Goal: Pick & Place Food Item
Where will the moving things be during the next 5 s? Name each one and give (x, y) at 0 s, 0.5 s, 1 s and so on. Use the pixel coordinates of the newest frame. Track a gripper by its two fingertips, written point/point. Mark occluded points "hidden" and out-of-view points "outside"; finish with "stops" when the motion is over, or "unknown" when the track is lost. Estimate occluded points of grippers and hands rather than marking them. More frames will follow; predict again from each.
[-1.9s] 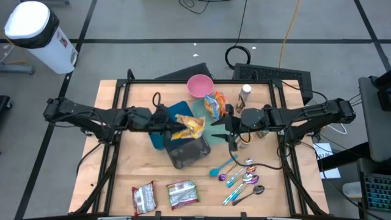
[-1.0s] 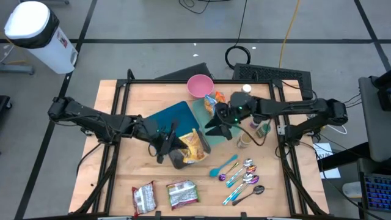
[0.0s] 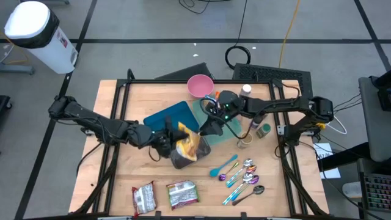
yellow snack bag: (188, 142) (186, 126) (184, 107) (183, 109) (185, 110) (185, 111) (191, 109) (198, 108) (201, 109) (205, 110) (206, 110)
robot's left gripper: (189, 134)/(189, 134) (186, 115)/(186, 116) (182, 105)/(182, 105) (182, 105)/(183, 105) (185, 105)/(185, 105) (185, 105)/(185, 105) (183, 103)/(184, 104) (180, 99)/(187, 109) (179, 107)/(186, 120) stops
robot's right gripper: (200, 134)/(200, 130) (197, 126)/(196, 123) (197, 120)/(195, 118) (195, 111)/(195, 108) (192, 114)/(191, 112) (192, 114)/(191, 113) (194, 115)/(193, 115) (206, 108)/(206, 108) (215, 97)/(215, 97) (208, 105)/(208, 105) (208, 107)/(208, 107)

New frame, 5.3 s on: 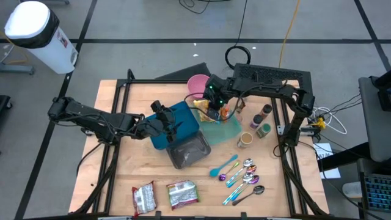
robot's left gripper: (177, 109)/(183, 121) (177, 109)/(183, 121) (177, 106)/(183, 118) (177, 106)/(183, 118) (177, 107)/(184, 119) (182, 121)/(186, 134) (177, 146)/(177, 160) (149, 174)/(152, 185) (147, 178)/(151, 189) (149, 177)/(153, 186) (151, 181)/(151, 181)
robot's right gripper: (208, 108)/(208, 108) (211, 110)/(211, 110) (205, 103)/(205, 103) (203, 104)/(206, 98) (219, 112)/(220, 105) (228, 140)/(225, 133) (230, 141)/(227, 133) (228, 141)/(225, 134) (224, 150)/(221, 143) stops

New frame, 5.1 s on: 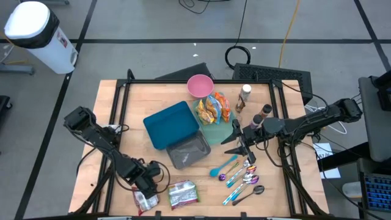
red and silver snack bag: (145, 199) (150, 190) (162, 171) (174, 150) (192, 131) (199, 123) (200, 121) (201, 120) (218, 116) (229, 115) (229, 118)
robot's left gripper: (151, 181)/(151, 181) (155, 175)/(155, 175) (161, 165)/(161, 165) (170, 147)/(170, 147) (193, 123)/(193, 123) (200, 111)/(200, 111) (200, 113)/(200, 113) (200, 112)/(200, 113) (191, 100)/(195, 109) (191, 101)/(195, 112) (190, 103)/(195, 113)
robot's right gripper: (224, 152)/(221, 144) (224, 152)/(221, 144) (224, 152)/(221, 144) (223, 150)/(221, 142) (220, 131)/(220, 122) (205, 122)/(209, 111) (204, 121)/(206, 114) (206, 120)/(206, 119) (224, 115)/(224, 115) (236, 114)/(236, 114) (236, 117)/(236, 117)

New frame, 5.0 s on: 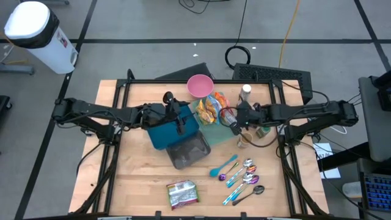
green and silver snack bag: (183, 194) (183, 194) (183, 194) (183, 194) (183, 194) (183, 194) (183, 194) (182, 193) (184, 185) (185, 175) (184, 169)
robot's left gripper: (190, 103)/(195, 113) (190, 103)/(195, 113) (190, 103)/(195, 113) (190, 103)/(195, 113) (190, 128)/(189, 140) (176, 176)/(173, 187) (173, 184)/(169, 195) (173, 185)/(170, 192) (169, 190)/(169, 191) (174, 174)/(174, 175) (172, 168)/(172, 168)
robot's right gripper: (236, 117)/(236, 117) (236, 121)/(236, 121) (235, 119)/(235, 119) (230, 118)/(233, 115) (231, 114)/(233, 107) (227, 125)/(228, 116) (219, 132)/(219, 123) (218, 134)/(218, 125) (218, 134)/(218, 125) (217, 134)/(217, 124) (203, 135)/(200, 126)

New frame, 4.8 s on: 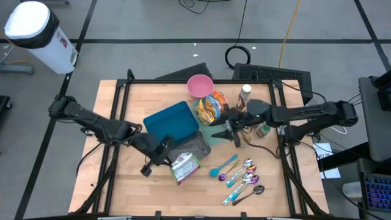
green and silver snack bag: (185, 167) (183, 171) (183, 174) (182, 177) (177, 172) (176, 173) (175, 174) (183, 165) (199, 141) (208, 129) (215, 122)
robot's left gripper: (173, 166)/(173, 166) (173, 168)/(172, 169) (173, 171)/(172, 171) (177, 161)/(177, 162) (178, 160)/(178, 161) (177, 163)/(177, 164) (177, 164)/(177, 164) (184, 152)/(183, 154) (180, 121)/(181, 128) (180, 113)/(182, 120) (179, 112)/(181, 119)
robot's right gripper: (212, 135)/(209, 125) (189, 143)/(185, 135) (187, 160)/(181, 154) (196, 172)/(190, 169) (185, 167)/(181, 163) (181, 165)/(178, 161) (182, 169)/(179, 165) (183, 166)/(183, 166) (204, 135)/(204, 135) (222, 117)/(222, 117) (227, 119)/(227, 119)

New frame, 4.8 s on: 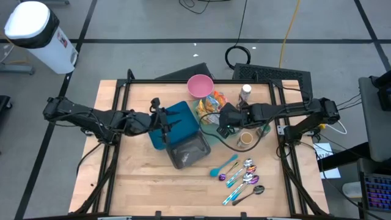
green and silver snack bag: (214, 122) (217, 122) (218, 124) (219, 127) (218, 129) (218, 129) (218, 129) (218, 129) (221, 126) (226, 125) (229, 125)
robot's right gripper: (226, 117)/(226, 117) (228, 121)/(228, 121) (232, 124)/(232, 124) (230, 127)/(230, 126) (215, 128)/(217, 121) (215, 127)/(217, 119) (218, 131)/(219, 124) (220, 126)/(220, 122) (223, 123)/(223, 123) (228, 123)/(228, 123) (234, 122)/(234, 122)

